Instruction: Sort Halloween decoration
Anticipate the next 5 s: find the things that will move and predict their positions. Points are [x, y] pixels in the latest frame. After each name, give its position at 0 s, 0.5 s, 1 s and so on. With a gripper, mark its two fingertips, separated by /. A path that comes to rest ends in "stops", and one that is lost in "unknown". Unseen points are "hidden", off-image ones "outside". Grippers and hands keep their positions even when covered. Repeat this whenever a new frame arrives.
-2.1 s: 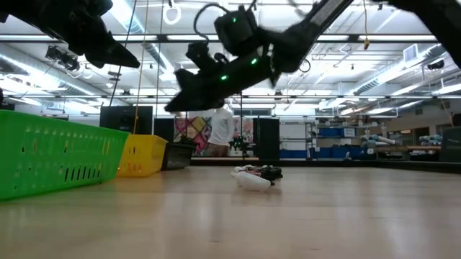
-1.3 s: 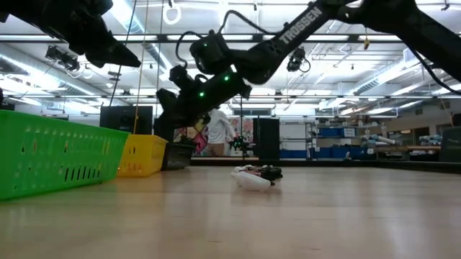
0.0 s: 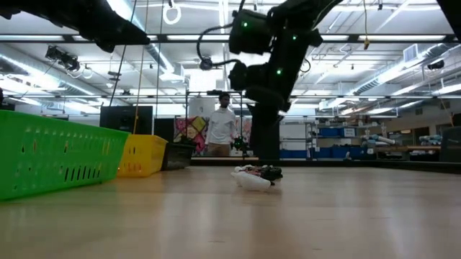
small black decoration: [268, 170] [268, 170] [268, 170] [268, 170] [265, 165] [239, 132] [173, 61] [94, 38] [58, 88] hidden hidden
robot's left gripper: [147, 39]/[146, 37] [148, 40]/[147, 37] [149, 41]/[148, 38] [148, 43]/[148, 40] [148, 43]/[148, 41] [147, 46]/[147, 44] [147, 49]/[146, 47] [147, 48]/[147, 46] [147, 50]/[146, 48] stops
robot's right gripper: [252, 147]/[257, 145] [276, 166]/[276, 163] [274, 176]/[273, 172] [273, 176]/[273, 175] [276, 172]/[276, 171] [239, 138]/[239, 138] [181, 89]/[182, 91] [107, 31]/[108, 36] [62, 90]/[71, 102] [72, 76]/[83, 95] [164, 87]/[172, 98]

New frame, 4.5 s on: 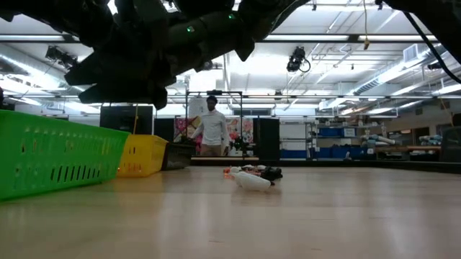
small black decoration: [269, 173] [269, 173] [269, 173] [269, 173] [269, 173] [262, 169] [224, 147] [186, 125] [123, 96] [81, 77] hidden
robot's right gripper: [72, 76]/[83, 95] [164, 87]/[172, 98] [264, 140]/[266, 141] [274, 171]/[279, 168] [273, 178]/[280, 176] [273, 178]/[275, 177] [271, 176]/[271, 176] [216, 142]/[216, 142] [102, 51]/[103, 54] [88, 83]/[92, 88] [120, 92]/[127, 101]

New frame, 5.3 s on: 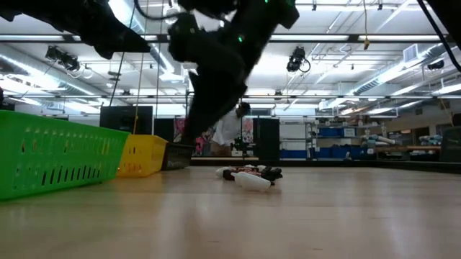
small black decoration: [263, 176] [263, 176] [263, 176] [263, 176] [258, 163] [206, 128] [117, 95] hidden hidden hidden hidden
robot's right gripper: [185, 136]/[189, 138] [265, 163]/[263, 160] [267, 170]/[261, 167] [275, 187]/[270, 184] [271, 182]/[270, 182] [223, 132]/[223, 132] [136, 102]/[137, 103] [65, 99]/[70, 102] [83, 97]/[91, 101] [199, 118]/[201, 121] [246, 137]/[244, 135]

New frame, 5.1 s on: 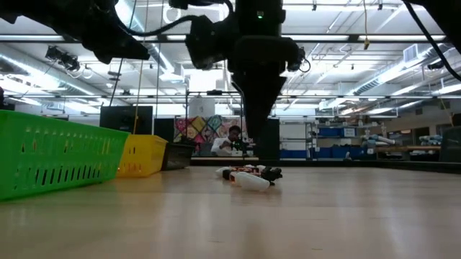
small black decoration: [272, 176] [272, 176] [272, 176] [271, 176] [270, 176] [265, 164] [176, 118] [64, 81] hidden hidden hidden
robot's right gripper: [254, 138]/[252, 135] [263, 138]/[260, 135] [278, 156]/[274, 152] [286, 161]/[279, 160] [282, 186]/[275, 183] [274, 181]/[273, 181] [171, 104]/[172, 106] [71, 93]/[75, 96] [66, 101]/[77, 109] [156, 110]/[162, 114] [251, 155]/[249, 153]

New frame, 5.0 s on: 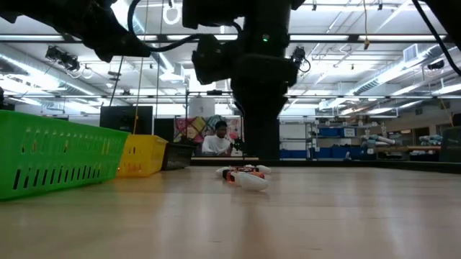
small orange decoration: [255, 174] hidden hidden [253, 158] hidden [122, 127] hidden hidden hidden hidden hidden
robot's right gripper: [251, 155]/[249, 153] [256, 180]/[254, 176] [258, 185]/[256, 182] [251, 164]/[250, 162] [144, 100]/[149, 102] [122, 116]/[130, 117] [180, 119]/[189, 118] [217, 150]/[220, 147] [225, 171]/[227, 166] [227, 174]/[228, 170] [220, 166]/[221, 165]

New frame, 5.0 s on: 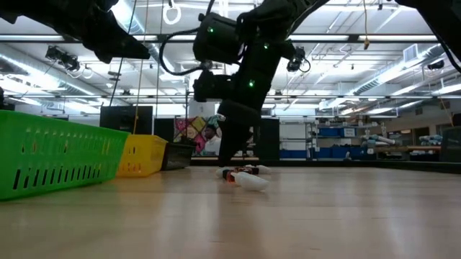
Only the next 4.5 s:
small orange decoration: hidden [212, 173] [212, 173] [196, 155] [180, 137] hidden hidden hidden hidden hidden
robot's right gripper: [220, 166]/[221, 165] [213, 162]/[213, 162] [207, 164]/[211, 162] [210, 176]/[212, 174] [187, 152]/[189, 151] [124, 113]/[130, 115] [150, 115]/[159, 117] [235, 154]/[239, 150] [260, 171]/[264, 166] [262, 176]/[265, 173]

